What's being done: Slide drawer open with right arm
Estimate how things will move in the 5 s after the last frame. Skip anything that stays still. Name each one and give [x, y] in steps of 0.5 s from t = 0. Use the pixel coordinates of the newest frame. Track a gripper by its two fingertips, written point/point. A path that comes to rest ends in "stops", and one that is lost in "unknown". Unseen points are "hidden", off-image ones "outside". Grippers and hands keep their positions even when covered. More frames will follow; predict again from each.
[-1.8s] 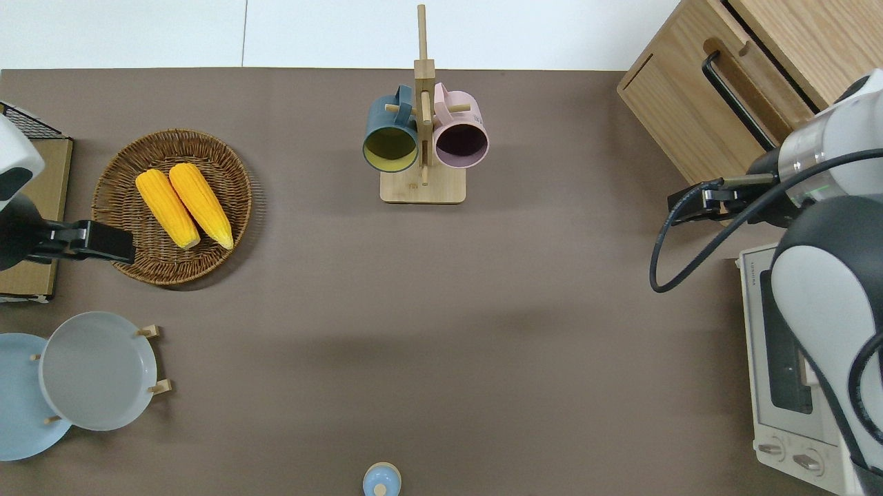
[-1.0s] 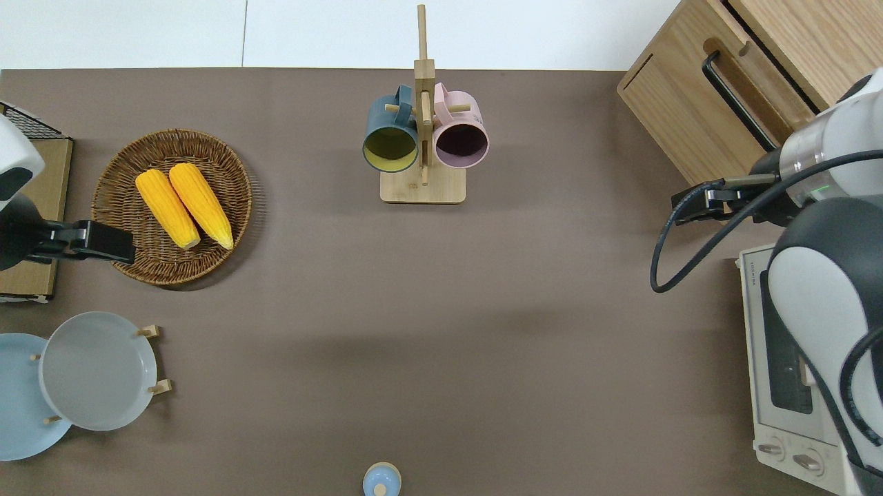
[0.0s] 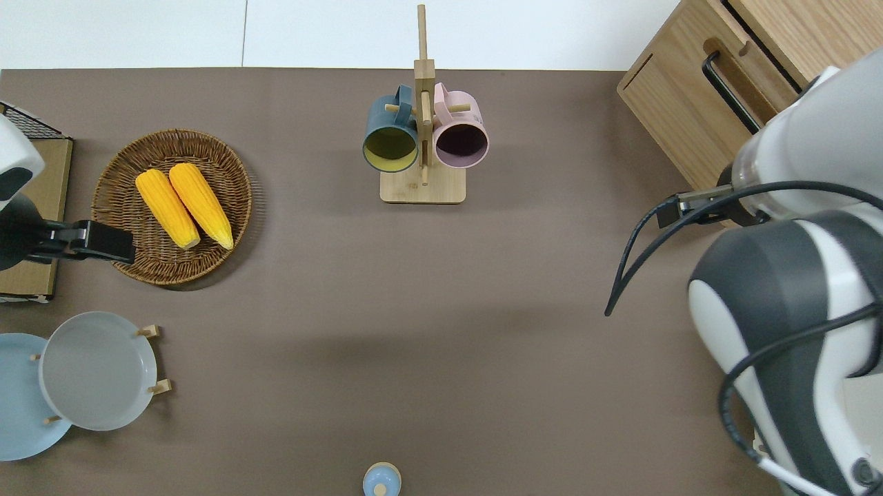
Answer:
robot's right gripper: [757, 206]/[680, 219] [739, 189]/[663, 216] [726, 176]/[663, 210] [714, 156]/[669, 190] [702, 124]/[667, 157] [728, 108]/[690, 139] [755, 89]/[714, 121] [769, 78]/[727, 111] [764, 79]/[743, 97] [756, 83]/[748, 90] [745, 90]/[738, 97]

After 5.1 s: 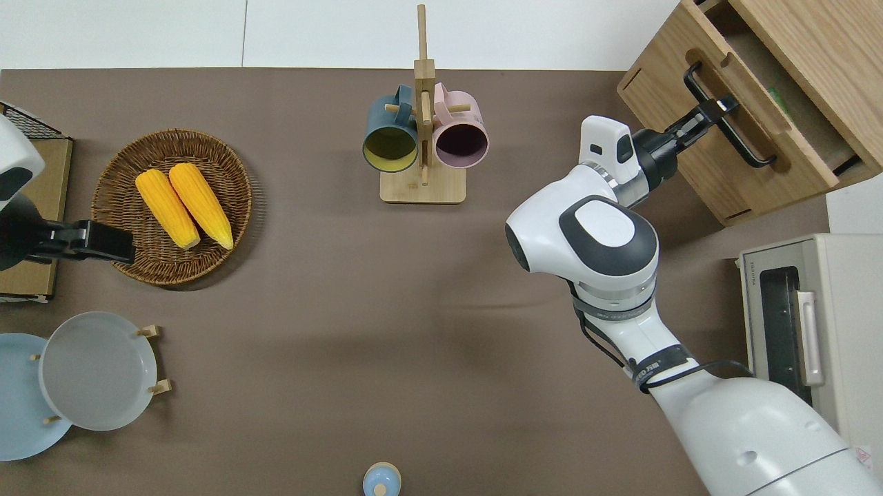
wooden drawer with black handle: [826, 55] [785, 83] [746, 108] [716, 128] [706, 135] stops
small green packet: [775, 110] [736, 138] [700, 162] [671, 182] [661, 189] stops
robot's right gripper: [736, 96]/[729, 102] [692, 126]/[685, 132] [652, 153]/[647, 159] [621, 175]/[616, 180] [613, 179]/[608, 184] [610, 174]/[598, 188] [603, 175]/[581, 200] [569, 216]/[539, 238] [555, 233]/[509, 254] [608, 224]/[539, 247] [674, 231]/[594, 246]

